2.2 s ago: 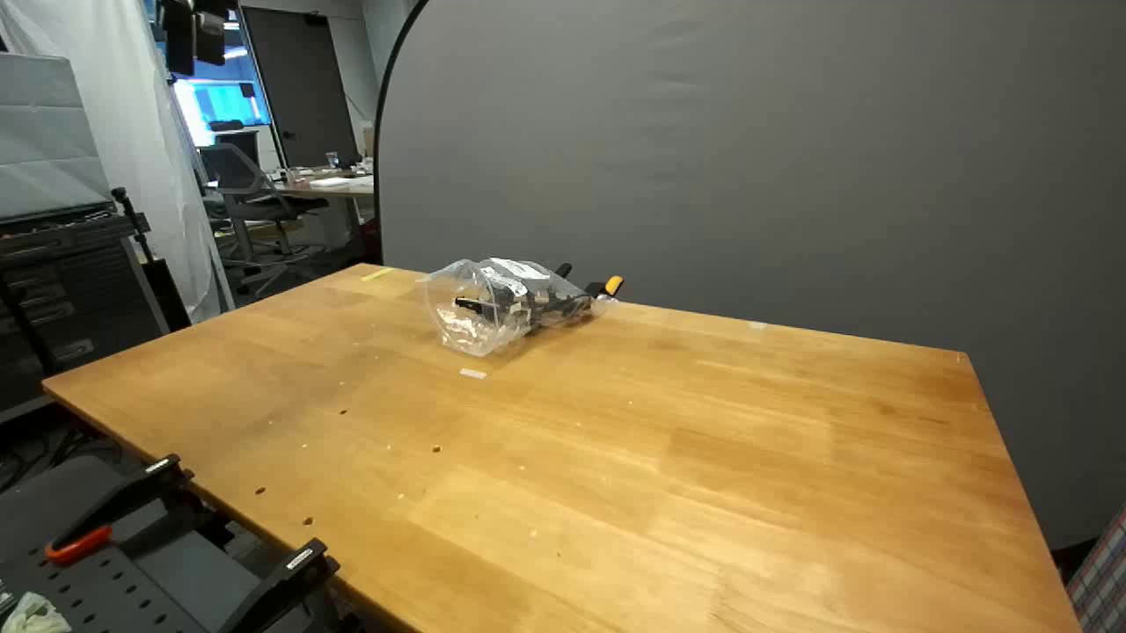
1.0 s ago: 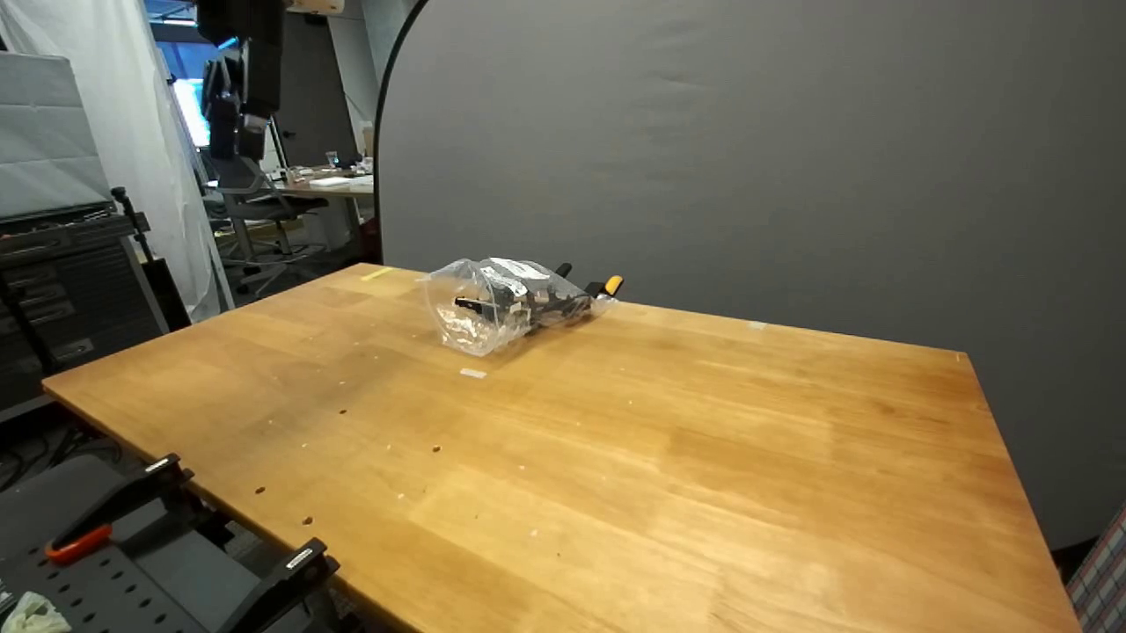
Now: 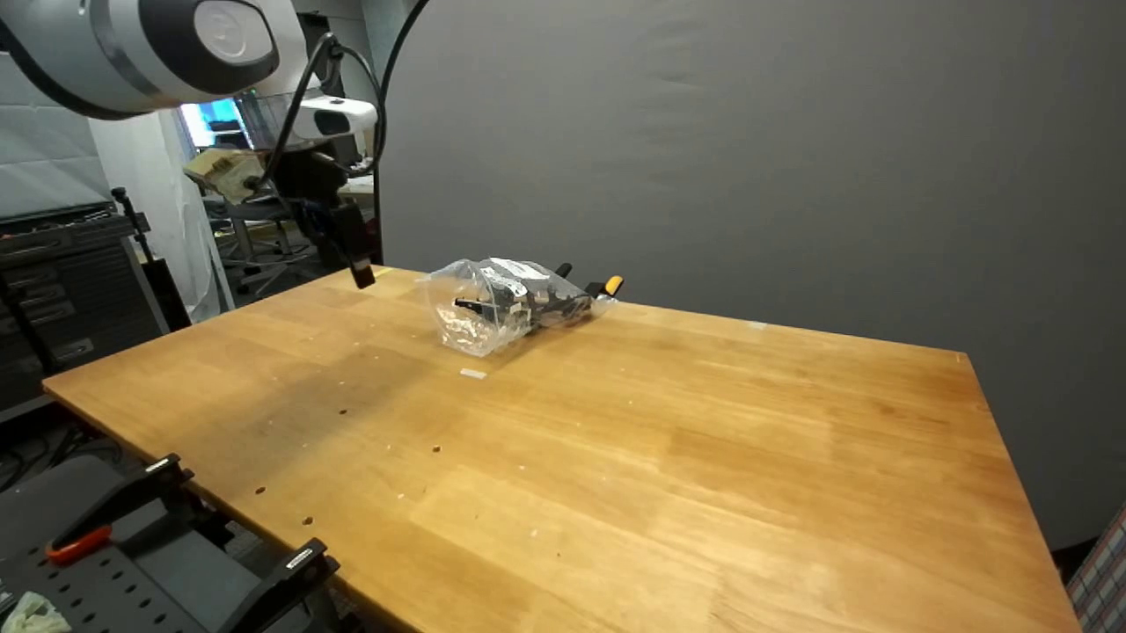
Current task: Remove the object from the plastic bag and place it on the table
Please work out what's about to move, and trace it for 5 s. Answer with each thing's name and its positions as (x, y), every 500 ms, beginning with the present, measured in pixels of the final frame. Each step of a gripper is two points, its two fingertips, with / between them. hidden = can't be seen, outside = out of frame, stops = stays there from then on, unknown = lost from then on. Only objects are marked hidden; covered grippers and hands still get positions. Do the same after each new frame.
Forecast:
black wiring harness: (526, 306) (526, 306) (526, 306) (526, 306) (526, 306) (526, 308) (526, 308) (524, 307) (519, 303) (509, 302) (491, 304)
gripper: (367, 285)/(336, 271) (404, 312)/(375, 296) (452, 313)/(425, 294) (488, 318)/(466, 292) (503, 319)/(488, 288) (486, 323)/(477, 294) (485, 325)/(484, 315) (489, 322)/(489, 319) (492, 296)/(491, 295) (449, 298)/(449, 297) (423, 308)/(423, 307)

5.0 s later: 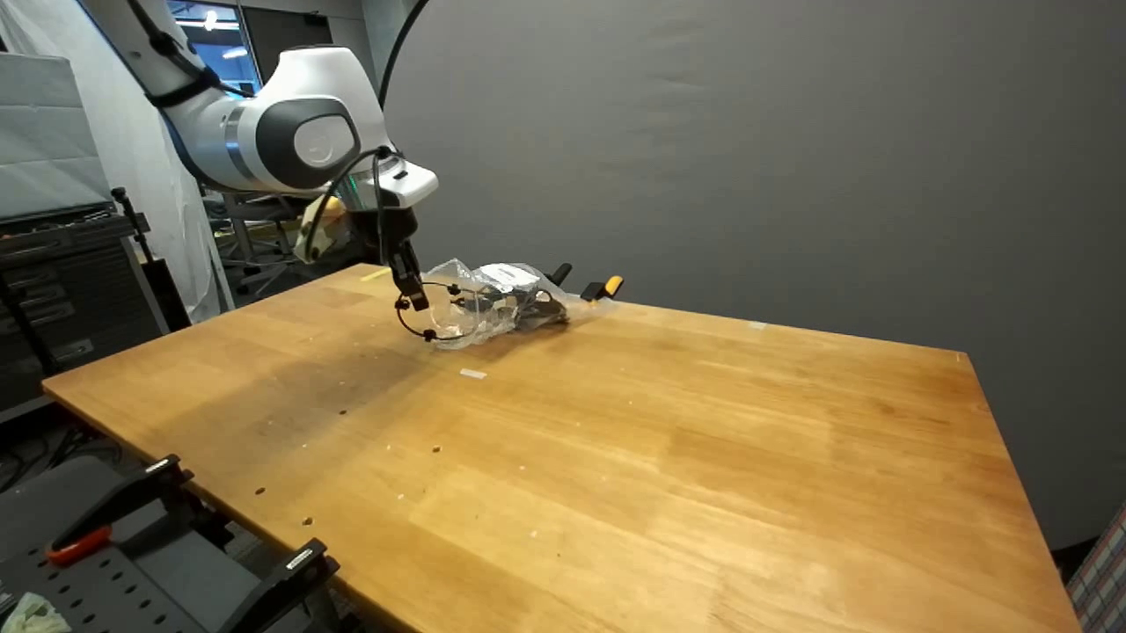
black wiring harness: (491, 304) (463, 271) (413, 215) (377, 196) (354, 191) (345, 196) (344, 205) (365, 252) (385, 287) (406, 323) (414, 340)
gripper: (423, 308)/(423, 307) (389, 221)/(389, 220) (320, 97)/(319, 96) (264, 29)/(263, 29) outside outside (174, 28)/(173, 28) (296, 145)/(296, 145) (383, 235)/(383, 234) (406, 341)/(406, 340) (425, 409)/(425, 408)

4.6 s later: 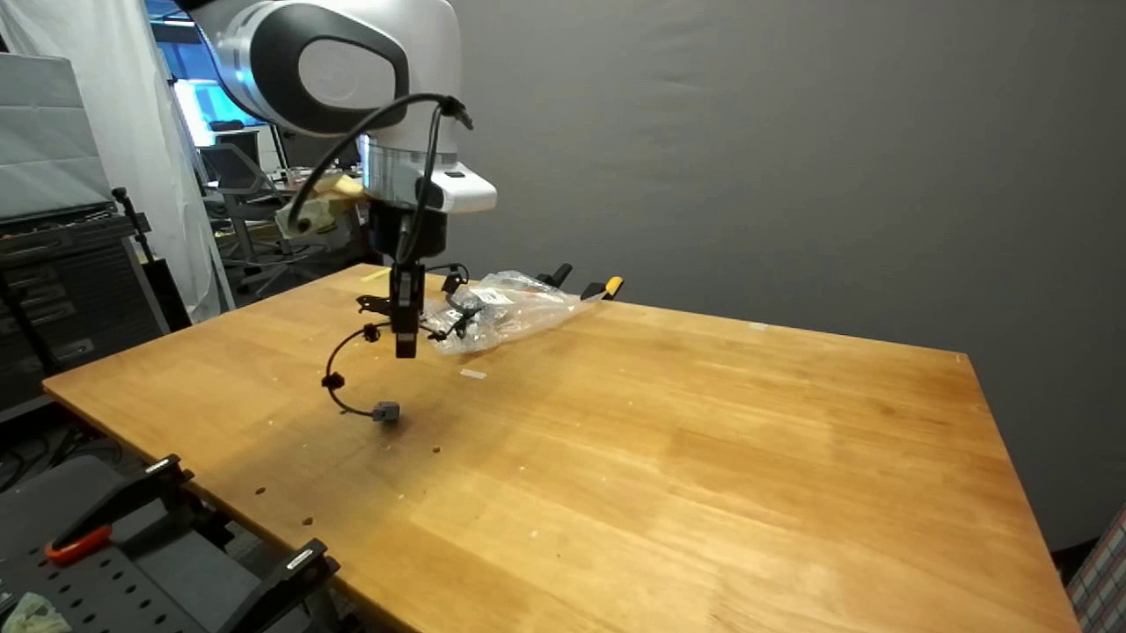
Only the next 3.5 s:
gripper: (408, 358)/(408, 357) (433, 419)/(433, 416) (474, 419)/(478, 390) (486, 318)/(491, 289) (445, 230)/(458, 213) (391, 176)/(416, 156) (340, 60)/(371, 44) (275, 13)/outside

